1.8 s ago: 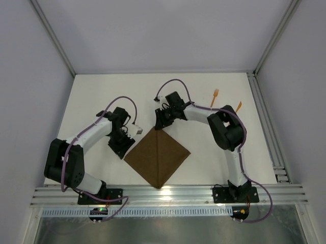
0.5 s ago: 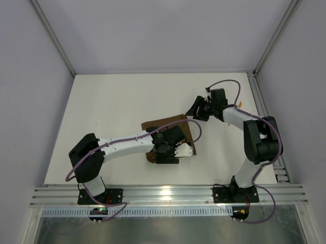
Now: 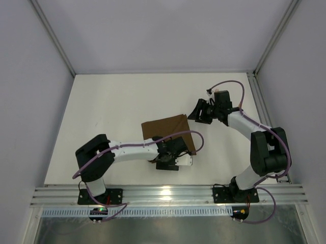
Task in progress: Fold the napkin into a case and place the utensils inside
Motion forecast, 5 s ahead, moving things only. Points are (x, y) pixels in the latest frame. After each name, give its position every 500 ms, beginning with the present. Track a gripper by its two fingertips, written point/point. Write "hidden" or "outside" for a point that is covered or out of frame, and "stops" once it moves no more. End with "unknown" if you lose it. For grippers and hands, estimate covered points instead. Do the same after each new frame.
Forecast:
brown cloth napkin: (169, 138) (168, 138) (165, 138) (164, 138) (163, 138) (163, 138) (163, 139) (162, 138) (161, 137) stops
robot's left gripper: (163, 152)/(162, 165) (160, 156)/(160, 156) (153, 152)/(153, 152) (152, 152)/(152, 152) (151, 153)/(151, 153) (149, 151)/(149, 151) (143, 151)/(143, 159) (146, 149)/(148, 165) (150, 145)/(154, 162) (146, 149)/(147, 154) (143, 148)/(143, 148)
robot's right gripper: (188, 118)/(195, 120) (193, 115)/(200, 116) (185, 147)/(188, 137) (184, 164)/(184, 152) (184, 160)/(184, 152) (180, 152)/(180, 152) (180, 150)/(180, 150) (182, 146)/(182, 146) stops

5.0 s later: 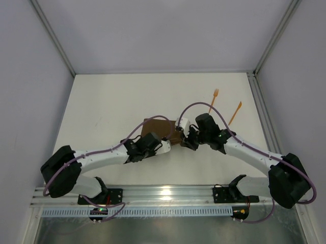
brown cloth napkin: (161, 134) (156, 139) (133, 158) (144, 147) (155, 136) (156, 130) (156, 129) (155, 130) (154, 131) (155, 133) (156, 133)
robot's left gripper: (143, 148)/(143, 148) (127, 138)/(127, 138) (108, 136)/(108, 136) (125, 127)/(125, 127) (147, 115)/(147, 115) (152, 107)/(152, 109) (153, 94)/(157, 106) (138, 115)/(143, 124) (143, 134)/(146, 144) (142, 151)/(141, 165) (142, 148)/(144, 159)
robot's right gripper: (181, 144)/(181, 144) (169, 140)/(169, 140) (146, 160)/(146, 160) (164, 143)/(164, 143) (180, 133)/(180, 133) (184, 131)/(188, 132) (185, 122)/(192, 122) (179, 121)/(186, 122) (183, 131)/(184, 131) (182, 148)/(187, 148) (181, 142)/(189, 143)

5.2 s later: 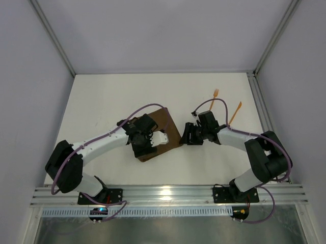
brown cloth napkin: (156, 134) (155, 134) (153, 134) (156, 126) (156, 127) (155, 127) (155, 128) (156, 130) (156, 132) stops
robot's left gripper: (140, 145)/(142, 156) (134, 140)/(139, 150) (125, 119)/(134, 126) (127, 122)/(136, 129) (133, 129)/(135, 130) (133, 135)/(133, 135) (133, 135)/(133, 135) (132, 138)/(132, 138) (129, 134)/(134, 141) (124, 134)/(124, 152) (149, 137)/(148, 153)
robot's right gripper: (180, 143)/(187, 144) (178, 142)/(185, 142) (181, 141)/(182, 141) (182, 114)/(187, 114) (171, 132)/(177, 124) (169, 159)/(168, 146) (164, 156)/(163, 146) (167, 151)/(167, 151) (168, 155)/(168, 155) (168, 151)/(168, 151) (170, 148)/(170, 148)

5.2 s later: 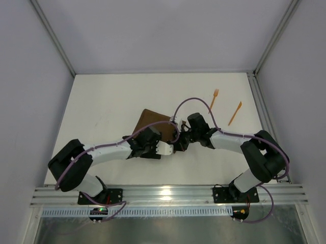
brown cloth napkin: (157, 133) (158, 133) (160, 137) (160, 146) (158, 150) (157, 148) (157, 148) (156, 147) (158, 144) (160, 141) (161, 143)
robot's left gripper: (149, 136)/(149, 150) (138, 138)/(138, 143) (137, 144)/(137, 144) (136, 161)/(136, 161) (133, 154)/(133, 154) (134, 156)/(134, 156) (134, 155)/(134, 155) (135, 155)/(135, 155) (136, 151)/(135, 154) (138, 147)/(138, 149) (137, 155)/(137, 156)
robot's right gripper: (169, 149)/(169, 149) (172, 150)/(172, 150) (174, 150)/(174, 150) (176, 165)/(176, 165) (175, 155)/(179, 154) (170, 160)/(175, 155) (168, 157)/(173, 149) (167, 167)/(172, 158) (173, 152)/(173, 152) (175, 153)/(175, 153) (176, 157)/(176, 157)

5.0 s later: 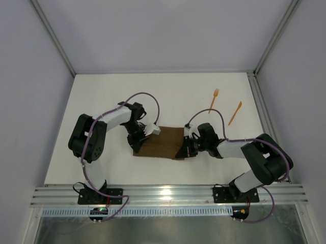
robot's left gripper: (138, 153)/(138, 153) (141, 139)/(144, 145) (148, 140)/(151, 146) (143, 148)/(143, 148) (140, 144)/(143, 147) (142, 142)/(145, 144) (143, 142)/(143, 142) (142, 142)/(145, 144) (136, 133)/(141, 138) (141, 144)/(141, 144) (140, 144)/(140, 144)
robot's right gripper: (176, 156)/(176, 156) (177, 160)/(177, 160) (177, 160)/(177, 160) (177, 159)/(177, 159) (177, 157)/(177, 157) (177, 156)/(177, 156) (177, 156)/(177, 156) (179, 152)/(179, 152) (179, 153)/(179, 153) (179, 153)/(179, 153) (177, 149)/(181, 149)

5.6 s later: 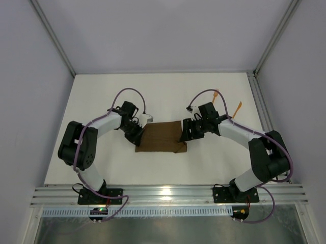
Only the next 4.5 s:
brown cloth napkin: (161, 137) (161, 137) (159, 135) (156, 134) (154, 133) (152, 133) (150, 132) stops
robot's left gripper: (139, 145)/(139, 145) (139, 145)/(139, 145) (139, 146)/(139, 146) (134, 147)/(135, 148) (134, 129)/(136, 131) (142, 129)/(144, 131) (144, 124)/(147, 126) (145, 124)/(147, 126) (143, 121)/(146, 124) (135, 144)/(138, 150)
robot's right gripper: (180, 140)/(187, 139) (182, 146)/(184, 145) (181, 141)/(181, 141) (178, 140)/(178, 140) (177, 139)/(177, 139) (175, 136)/(175, 136) (173, 135)/(173, 135) (170, 134)/(170, 134) stops

